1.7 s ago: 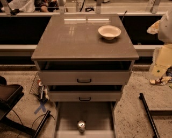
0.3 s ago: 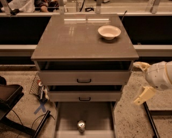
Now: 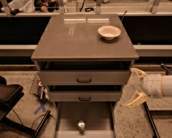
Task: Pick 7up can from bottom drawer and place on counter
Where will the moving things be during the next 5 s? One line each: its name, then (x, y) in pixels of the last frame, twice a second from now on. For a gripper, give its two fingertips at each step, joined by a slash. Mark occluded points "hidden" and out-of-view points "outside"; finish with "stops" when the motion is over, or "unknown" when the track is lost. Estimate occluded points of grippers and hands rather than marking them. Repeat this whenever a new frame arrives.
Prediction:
robot gripper: (131, 69)/(125, 106) (126, 72)/(122, 109) (123, 75)/(120, 111) (119, 80)/(115, 115) (110, 90)/(108, 121) (106, 101)/(107, 129) (104, 103)/(106, 131) (100, 104)/(101, 131) (93, 108)/(94, 133) (89, 110)/(89, 135) (85, 113)/(86, 137)

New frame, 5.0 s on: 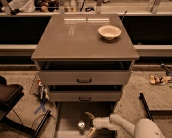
7up can: (81, 126) (81, 126) (81, 127) (81, 127) (81, 128) (82, 126) (84, 122) (85, 119) (85, 118) (85, 114) (87, 103)
robot gripper: (85, 113)/(86, 137) (83, 114)/(84, 137) (81, 116)/(82, 137) (80, 119)/(80, 134) (78, 122)/(79, 132) (79, 120)/(80, 131) (80, 115)/(80, 126) (81, 110)/(81, 123) (81, 109)/(80, 122) (82, 105)/(80, 118) (84, 93)/(82, 106)

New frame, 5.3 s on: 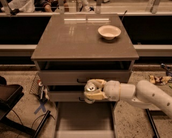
7up can: (91, 93) (90, 73) (86, 51) (77, 43) (67, 35) (65, 31) (63, 27) (64, 31) (64, 33) stops
robot gripper: (87, 82)/(84, 94) (86, 60)/(82, 72) (80, 38)/(77, 49) (72, 31)/(68, 40) (63, 23)/(60, 32) (61, 20)/(58, 27) (59, 16)/(56, 23) (60, 21)/(57, 27) (60, 23)/(56, 30) (60, 22)/(56, 32) (61, 20)/(56, 35)

